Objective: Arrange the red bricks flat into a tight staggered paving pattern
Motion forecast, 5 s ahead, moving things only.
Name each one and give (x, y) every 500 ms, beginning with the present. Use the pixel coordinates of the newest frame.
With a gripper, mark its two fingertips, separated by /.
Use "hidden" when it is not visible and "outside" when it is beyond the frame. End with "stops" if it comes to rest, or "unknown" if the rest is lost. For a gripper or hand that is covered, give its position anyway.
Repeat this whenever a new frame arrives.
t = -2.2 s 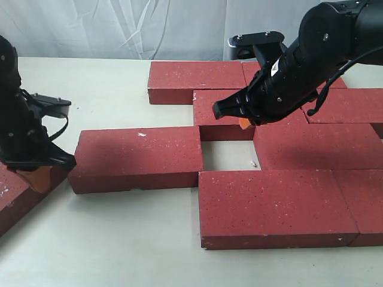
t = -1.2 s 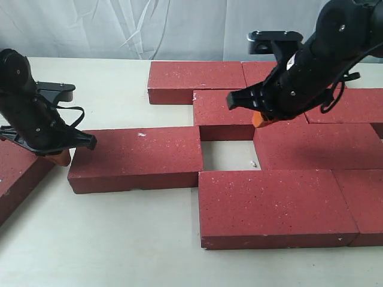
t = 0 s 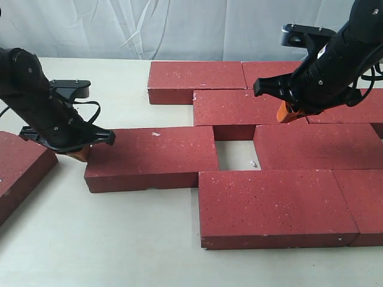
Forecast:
red brick with white chip: (153, 158) (169, 157) (171, 158) (171, 158) (171, 158) (185, 157) (198, 156) stops
robot's left gripper: (90, 159)/(90, 159) (107, 155)/(107, 155) (99, 160)/(99, 160) (96, 158)/(97, 158) (104, 152)/(105, 152) (128, 151)/(129, 151) (137, 149)/(137, 148) (138, 150)/(139, 150) (90, 107)/(90, 107) outside outside

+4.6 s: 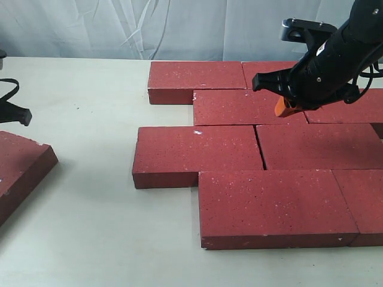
speckled red brick: (14, 175) (14, 175) (20, 169) (41, 166) (41, 166) (41, 166) (48, 150) (54, 138) (56, 135) stops
robot's left gripper: outside outside (21, 143)/(21, 144) (70, 131)/(70, 131) (52, 122)/(52, 122) (32, 159)/(32, 159) (40, 146)/(40, 146) (51, 126)/(51, 126) (61, 96)/(61, 96) (81, 100)/(81, 100) (104, 103)/(104, 103)

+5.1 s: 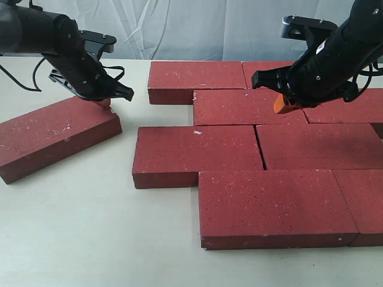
speckled red brick: (56, 135) (57, 135) (58, 135) (73, 133) (80, 132) (81, 132) (81, 132) (81, 132) (87, 127) (93, 125) (96, 125)
robot's left gripper: (108, 104)/(109, 104) (111, 98)/(112, 98) (87, 103)/(87, 103) (110, 108)/(111, 108) (128, 104)/(128, 104) (58, 78)/(58, 78) outside (9, 129)/(10, 129) (27, 139)/(27, 139) (33, 117)/(33, 117) (36, 115)/(36, 115)

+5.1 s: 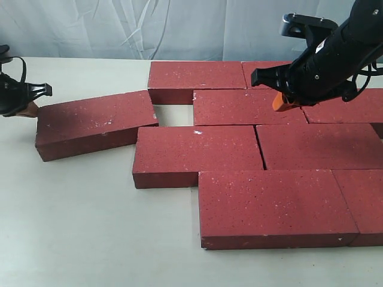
speckled red brick: (96, 124) (98, 124) (99, 122) (100, 118) (100, 118) (100, 118) (106, 115) (109, 116) (115, 116) (129, 116) (137, 117)
robot's left gripper: (38, 113)/(39, 112) (40, 114)/(40, 114) (48, 99)/(48, 98) (34, 91)/(35, 91) (15, 109)/(16, 109) (43, 117)/(44, 117) (57, 107)/(57, 107) (57, 112)/(57, 112) (62, 113)/(63, 113) (79, 117)/(80, 117) (86, 115)/(87, 115)

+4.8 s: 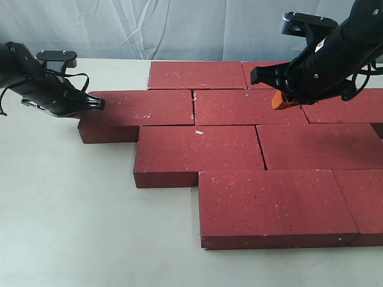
robot's left gripper: (86, 116)/(87, 116) (80, 116)/(80, 116) (56, 104)/(57, 104) (109, 140)/(109, 140) (128, 161)/(128, 161) (140, 164)/(140, 164) (122, 147)/(123, 147) (92, 136)/(92, 136) (44, 106)/(45, 106) outside outside
robot's right gripper: (274, 106)/(274, 106) (274, 106)/(274, 106) (275, 110)/(275, 110) (277, 122)/(277, 122) (277, 123)/(277, 123) (277, 122)/(277, 122) (281, 129)/(281, 129) (294, 129)/(294, 129) (341, 120)/(341, 120) outside outside

